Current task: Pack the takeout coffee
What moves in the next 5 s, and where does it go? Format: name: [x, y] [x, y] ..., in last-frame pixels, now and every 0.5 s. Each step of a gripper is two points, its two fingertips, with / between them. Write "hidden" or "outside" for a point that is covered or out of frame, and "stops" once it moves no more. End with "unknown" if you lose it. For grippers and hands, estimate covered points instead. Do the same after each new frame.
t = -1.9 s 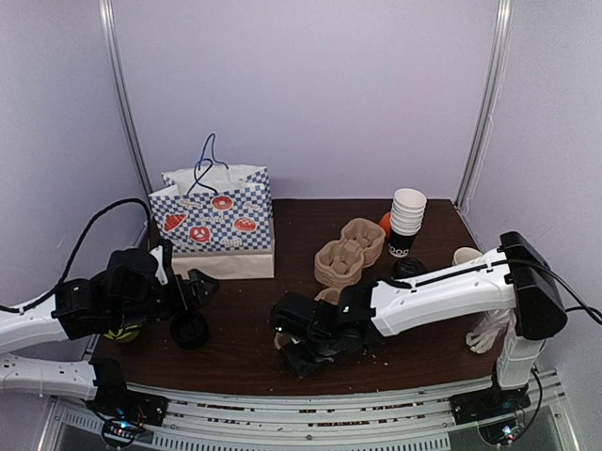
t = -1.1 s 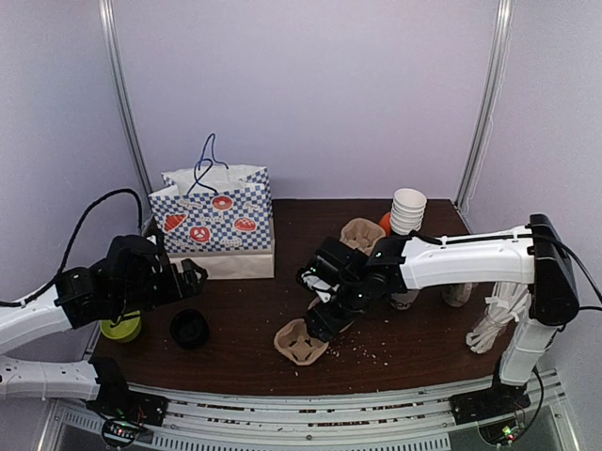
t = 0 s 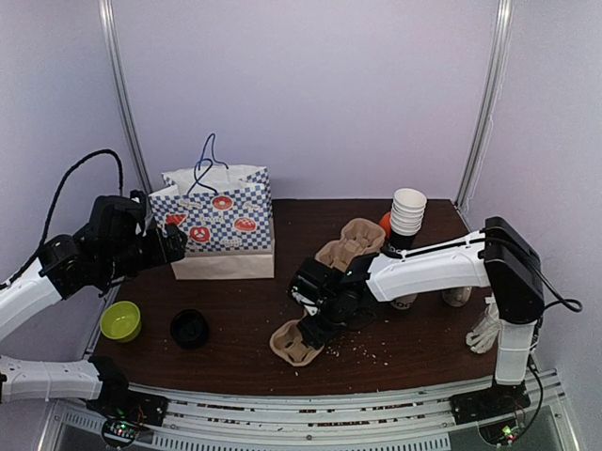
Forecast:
blue checkered paper bag: [216, 224] [216, 224] [216, 224] [216, 224] [216, 224] [218, 224] [226, 227] [232, 231] [239, 236] [244, 240] [244, 240]
brown pulp cup carrier: [313, 329] [319, 325] [332, 309] [344, 301] [347, 297] [348, 290] [350, 287] [353, 281] [357, 275] [360, 270] [360, 268]
robot's left gripper: [150, 248]/[185, 238] [141, 246]/[175, 232] [123, 208]/[155, 189] [133, 198]/[157, 177] [149, 185]/[173, 168] [166, 191]/[187, 183] [174, 207]/[184, 204] [213, 215]/[219, 211] [217, 234]/[238, 218] [179, 187]/[211, 176] [182, 195]/[210, 196]
robot's right gripper: [307, 340]/[325, 327] [313, 331]/[324, 324] [330, 314]/[341, 307] [343, 306]/[354, 299] [345, 302]/[356, 295] [345, 295]/[357, 288] [347, 292]/[358, 285] [352, 282]/[363, 276] [357, 277]/[369, 271] stops

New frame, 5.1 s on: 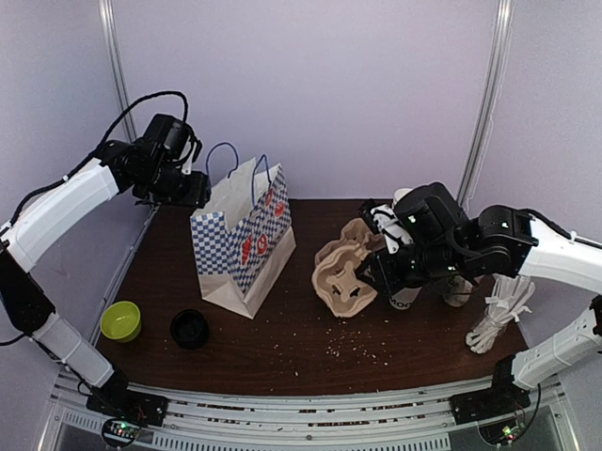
blue checkered paper bag: [244, 240] [244, 240] [255, 238] [268, 242] [267, 243] [262, 243] [258, 243] [254, 248] [254, 250] [262, 254] [270, 254]
brown pulp cup carrier: [360, 268] [359, 242] [371, 189] [367, 163] [330, 181] [303, 185] [276, 188] [266, 206] [272, 232] [277, 238] [289, 237]
robot's left gripper: [189, 197]/[209, 199] [209, 203]/[212, 204] [225, 203]/[225, 203] [244, 213]/[244, 213] [229, 205]/[229, 205] [220, 201]/[220, 201] [222, 207]/[222, 207] [221, 213]/[221, 213] [220, 214]/[220, 214] [228, 219]/[228, 219] [233, 222]/[233, 222]
robot's right gripper: [358, 272]/[370, 267] [359, 246]/[371, 240] [373, 190]/[386, 185] [368, 146]/[382, 142] [324, 183]/[338, 176] [298, 155]/[312, 149] [274, 192]/[287, 186] [264, 208]/[276, 202] [275, 237]/[286, 230] [271, 238]/[282, 231] [288, 237]/[299, 230]

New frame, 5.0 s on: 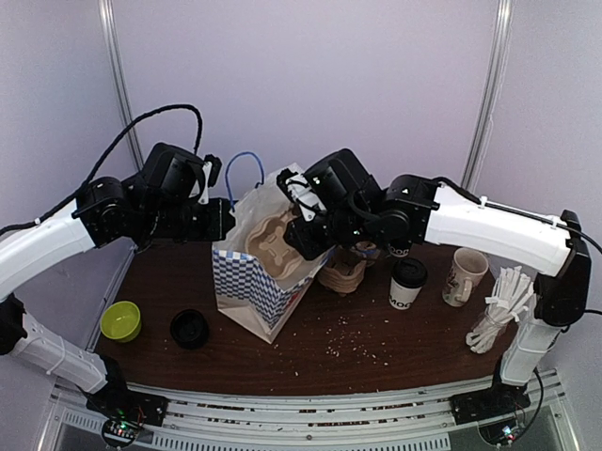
blue checkered paper bag: [270, 254] [266, 260] [262, 261] [259, 259] [261, 261] [264, 260] [264, 260] [260, 263] [260, 263] [263, 262] [266, 260]
brown pulp cup carrier: [290, 237] [277, 246] [272, 253] [270, 256] [281, 244] [284, 236] [285, 233] [280, 242] [278, 250] [277, 257] [277, 264]
robot's right gripper: [288, 237]/[299, 230] [273, 248]/[284, 240] [274, 259]/[284, 251] [270, 260]/[280, 253] [278, 252]/[288, 244] [285, 241]/[296, 234] [282, 239]/[293, 232] [280, 253]/[290, 246] [280, 246]/[291, 239] [288, 251]/[301, 242] [282, 267]/[296, 258]

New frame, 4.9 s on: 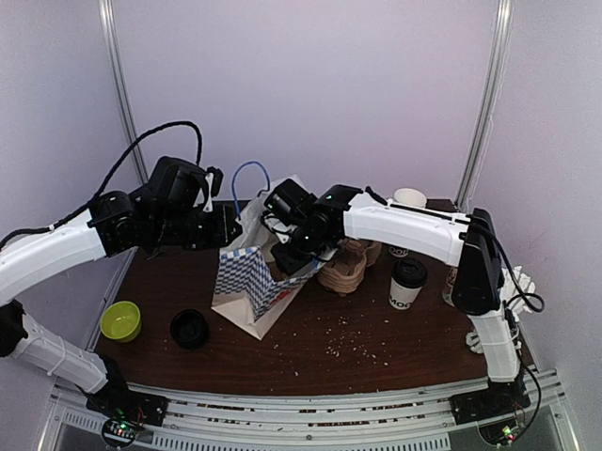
blue checkered paper bag: [266, 260] [268, 260] [269, 263] [272, 261] [274, 254] [276, 248] [277, 245] [270, 249] [264, 251] [258, 255] [259, 261]
brown pulp cup carrier: [277, 264] hidden [277, 268] hidden hidden [278, 275] [278, 274] [272, 275] [264, 275] [259, 269] [258, 271]
robot's left gripper: [240, 231]/[240, 231] [242, 231]/[242, 231] [242, 231]/[242, 231] [242, 231]/[242, 231] [240, 230]/[240, 230] [237, 222]/[237, 222] [239, 223]/[239, 223] [227, 232]/[227, 232] [213, 240]/[213, 240] [196, 229]/[196, 229] [206, 233]/[206, 233]
robot's right gripper: [282, 266]/[296, 257] [272, 271]/[296, 258] [263, 249]/[298, 235] [265, 227]/[301, 215] [295, 155]/[336, 149] [301, 186]/[337, 172] [305, 190]/[326, 179] [308, 194]/[310, 192] [294, 209]/[294, 209] [309, 203]/[309, 203] [308, 212]/[308, 212]

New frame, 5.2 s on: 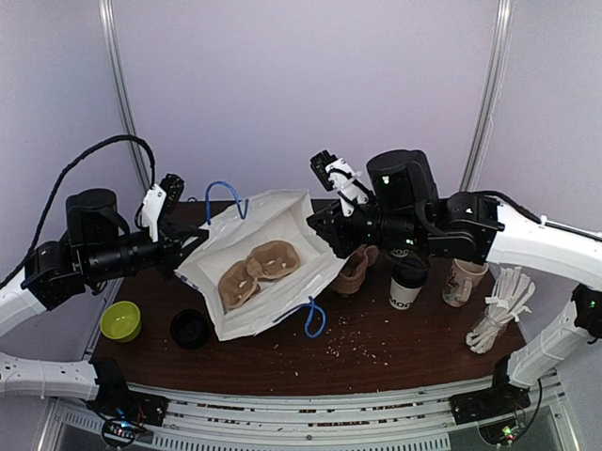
blue checkered paper bag: [260, 263] [249, 252] [241, 241] [250, 228] [249, 246] [246, 253] [251, 257] [259, 260] [275, 267] [292, 286] [296, 290]
brown pulp cup carrier: [258, 272] [254, 268] [251, 262] [246, 248] [239, 263] [241, 266] [244, 267] [248, 268] [258, 271] [275, 275] [281, 280]
stack of pulp cup carriers: [350, 256] [350, 256] [350, 256] [350, 256] [350, 256] [349, 249] [347, 235] [346, 223] [345, 217] stops
robot's left gripper: [207, 234]/[207, 234] [209, 237]/[209, 237] [185, 202]/[185, 202] [199, 210]/[199, 210] [194, 220]/[194, 220] [194, 222]/[194, 222] [198, 229]/[198, 229] [209, 233]/[209, 233] [235, 243]/[235, 243] [254, 242]/[254, 242] [269, 254]/[269, 254]
robot's right gripper: [309, 221]/[314, 217] [336, 208]/[357, 194] [310, 225]/[332, 208] [312, 245]/[333, 229] [346, 278]/[366, 270] [335, 292]/[353, 289] [332, 274]/[351, 274] [323, 240]/[342, 243] [329, 198]/[353, 204] [363, 244]/[380, 237] [319, 305]/[333, 289]

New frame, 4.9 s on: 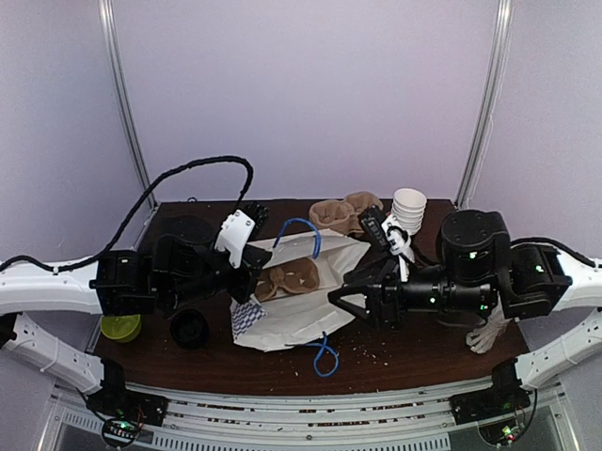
blue checkered paper bag: [296, 291] [295, 285] [313, 277] [315, 278] [318, 279] [324, 285] [322, 285] [321, 283] stops
brown pulp cup carrier: [281, 280] [282, 281] [286, 280] [288, 282] [291, 284] [293, 283] stops
robot's left gripper: [269, 255]/[269, 255] [261, 243]/[261, 243] [257, 236]/[257, 236] [261, 240]/[261, 240] [264, 240]/[264, 240] [269, 242]/[269, 242] [272, 241]/[272, 241] [273, 241]/[273, 241] [265, 237]/[265, 237] stops
robot's right gripper: [331, 295]/[345, 278] [298, 300]/[317, 288] [283, 296]/[306, 288] [282, 291]/[305, 285] [280, 294]/[304, 286] [290, 296]/[314, 289] [290, 290]/[308, 284] [292, 286]/[301, 283] [301, 285]/[301, 285] [308, 280]/[308, 280] [312, 268]/[315, 267]

